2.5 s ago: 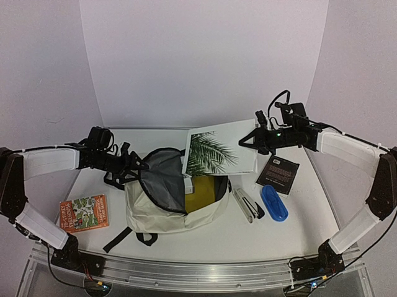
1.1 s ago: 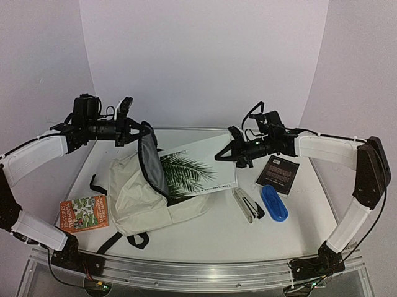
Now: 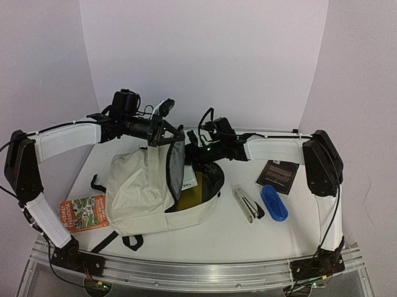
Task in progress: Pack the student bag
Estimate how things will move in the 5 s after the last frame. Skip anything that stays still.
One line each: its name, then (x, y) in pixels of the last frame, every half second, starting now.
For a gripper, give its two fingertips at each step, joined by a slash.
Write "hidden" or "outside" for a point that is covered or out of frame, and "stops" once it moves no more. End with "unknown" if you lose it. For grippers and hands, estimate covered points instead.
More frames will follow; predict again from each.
cream backpack: (160, 191) (160, 191) (159, 191) (156, 190) (154, 190) (155, 193) (161, 190) (175, 180) (176, 178) stops
white palm-leaf book: (161, 176) (166, 183) (159, 184) (149, 183) (149, 183) (149, 184) (156, 180) (168, 171) (170, 169) stops
dark brown paperback: (278, 175) (278, 175) (278, 175) (278, 175) (278, 175) (278, 175) (278, 175) (277, 175) (274, 173) (270, 172) (267, 171)
mustard yellow book: (175, 192) (175, 192) (175, 192) (172, 192) (170, 193) (170, 194) (175, 191) (187, 182) (188, 181) stops
left gripper: (184, 137)/(184, 139) (174, 131)/(173, 133) (175, 133)/(174, 135) (177, 135)/(176, 137) (156, 139)/(155, 140) (137, 169)/(135, 171) (143, 172)/(141, 174) (155, 160)/(152, 162) (153, 150)/(144, 157) (150, 141)/(135, 151) (152, 139)/(137, 149)
right gripper: (183, 158)/(185, 161) (190, 151)/(207, 157) (184, 161)/(193, 169) (177, 169)/(181, 177) (174, 164)/(181, 170) (233, 151)/(246, 155) (280, 167)/(296, 180) (289, 177)/(297, 189) (285, 177)/(292, 186) (281, 176)/(287, 183) (276, 176)/(281, 182)

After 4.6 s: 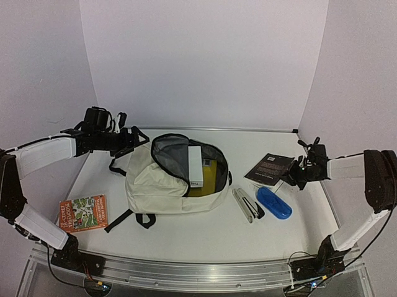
dark brown paperback: (270, 171) (267, 171) (264, 171) (256, 157) (245, 141) (224, 153) (203, 165) (196, 169) (197, 168) (196, 167) (191, 164)
left gripper: (150, 140)/(134, 150) (153, 138)/(137, 149) (156, 137)/(141, 147) (164, 131)/(149, 140) (172, 124)/(159, 133) (170, 131)/(156, 142) (167, 139)/(153, 151) (170, 154)/(158, 165) (174, 170)/(167, 178) (176, 173)/(171, 180) (169, 168)/(166, 172)
right gripper: (281, 176)/(287, 183) (275, 176)/(280, 182) (269, 176)/(274, 181) (262, 153)/(266, 158) (254, 128)/(257, 132) (232, 140)/(235, 144) (210, 151)/(212, 155) (203, 162)/(205, 166) (203, 170)/(206, 174) (201, 170)/(206, 175) (206, 154)/(217, 160)

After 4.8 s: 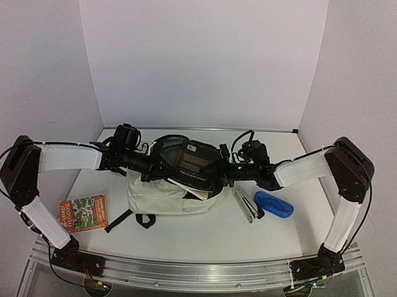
dark brown paperback: (195, 167) (186, 161) (190, 161) (193, 161) (199, 159) (216, 147) (222, 145) (219, 149) (192, 157) (177, 161) (176, 163)
left gripper: (174, 171)/(171, 176) (163, 163)/(160, 167) (164, 161)/(159, 165) (165, 159)/(157, 164) (165, 157)/(155, 162) (157, 154)/(150, 164) (157, 140)/(153, 148) (163, 121)/(162, 123) (169, 120)/(168, 122) (171, 123)/(170, 125) (171, 126)/(170, 128)
right gripper: (200, 170)/(207, 176) (212, 136)/(228, 142) (212, 139)/(225, 144) (212, 141)/(222, 145) (216, 142)/(223, 145) (234, 134)/(238, 138) (240, 134)/(242, 138) (235, 140)/(238, 143) (208, 147)/(211, 151) (197, 148)/(202, 154) (197, 152)/(205, 158)

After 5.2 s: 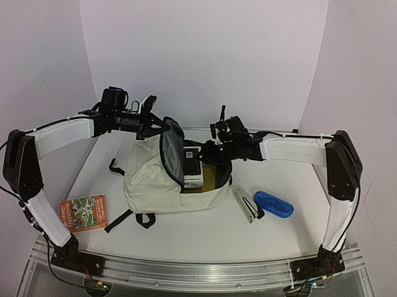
cream backpack: (174, 173) (174, 173) (174, 173) (171, 173) (174, 175) (173, 176) (173, 176) (174, 175) (176, 175) (178, 174) (186, 172)
white palm-leaf book: (171, 167) (171, 167) (171, 167) (168, 168) (168, 168) (168, 168) (168, 168) (169, 167) (171, 167) (173, 166) (183, 164)
dark brown paperback: (176, 163) (175, 163) (166, 163) (158, 163) (158, 163) (158, 163) (158, 163) (158, 163) (160, 163) (161, 162) hidden
orange Treehouse book: (84, 213) (84, 213) (84, 213) (84, 213) (84, 213) (84, 213) (84, 213) (90, 206) (100, 193) (110, 182) (117, 177)
mustard yellow book: (189, 179) (189, 179) (189, 179) (187, 179) (187, 179) (187, 179) (187, 179) (187, 179) (189, 178) (191, 177) (200, 175)
left gripper: (171, 127)/(170, 129) (170, 127)/(169, 129) (170, 127)/(169, 129) (161, 135)/(160, 137) (133, 159)/(128, 165) (109, 174)/(97, 194) (86, 200)/(78, 218) (85, 203)/(77, 219) (99, 190)/(89, 205) (111, 178)/(99, 192) (116, 167)/(103, 179)
right gripper: (197, 156)/(204, 160) (195, 163)/(200, 166) (188, 163)/(192, 166) (184, 159)/(188, 164) (194, 147)/(202, 154) (201, 145)/(207, 152) (200, 146)/(206, 154) (196, 146)/(204, 155) (191, 145)/(201, 154) (184, 145)/(196, 155) (166, 154)/(176, 164)

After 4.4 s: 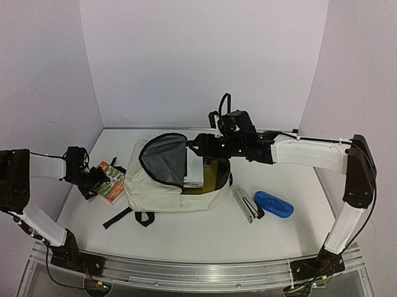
cream backpack: (177, 174) (185, 172) (194, 169) (202, 167) (203, 167) (204, 167) (214, 167) (218, 168) stops
white palm-leaf book: (172, 166) (181, 164) (191, 162) (200, 160) (200, 160) (201, 160) (209, 162) (214, 163) stops
orange Treehouse book: (109, 183) (116, 178) (124, 173) (132, 169) (132, 172) (133, 175) (145, 194) (152, 212) stops
mustard yellow book: (190, 178) (199, 175) (208, 173) (216, 171) hidden hidden (226, 171) stops
grey and black stapler: (248, 205) (250, 205) (252, 205) (254, 205) stops
left gripper: (110, 179)/(98, 194) (115, 169)/(102, 180) (121, 158)/(106, 167) (126, 148)/(110, 155) (128, 154)/(112, 158) (130, 159)/(115, 161) (132, 180)/(116, 184) (131, 197)/(116, 203) (149, 188)/(133, 193) (155, 198)/(138, 201) (154, 200)/(137, 202)
right gripper: (187, 144)/(198, 153) (169, 153)/(179, 162) (151, 163)/(160, 171) (134, 172)/(142, 180) (139, 179)/(146, 187) (143, 186)/(150, 194) (148, 191)/(154, 199) (163, 196)/(169, 205) (163, 207)/(173, 211) (165, 211)/(177, 214) (165, 213)/(176, 215)

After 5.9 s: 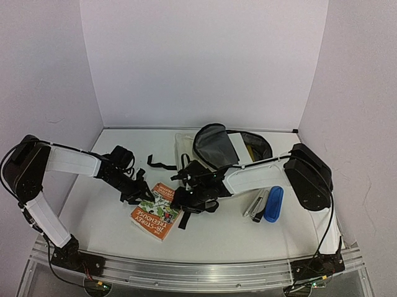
orange Treehouse book: (158, 212) (153, 205) (148, 191) (156, 178) (163, 173) (169, 175) (179, 174) (199, 157) (226, 143) (253, 129) (268, 122)
left gripper: (154, 200)/(141, 204) (151, 195)/(142, 198) (146, 182)/(142, 185) (156, 168)/(152, 171) (164, 163)/(161, 165) (170, 165)/(168, 167) (173, 164)/(168, 166) (173, 148)/(159, 150) (178, 153)/(166, 157) (186, 163)/(176, 169) (187, 172)/(184, 176)
right gripper: (171, 207)/(181, 210) (165, 201)/(176, 206) (159, 189)/(172, 196) (180, 164)/(195, 167) (185, 162)/(198, 165) (184, 167)/(192, 170) (187, 162)/(192, 165) (206, 147)/(209, 150) (231, 135)/(234, 139) (257, 124)/(262, 130) (270, 118)/(276, 124)

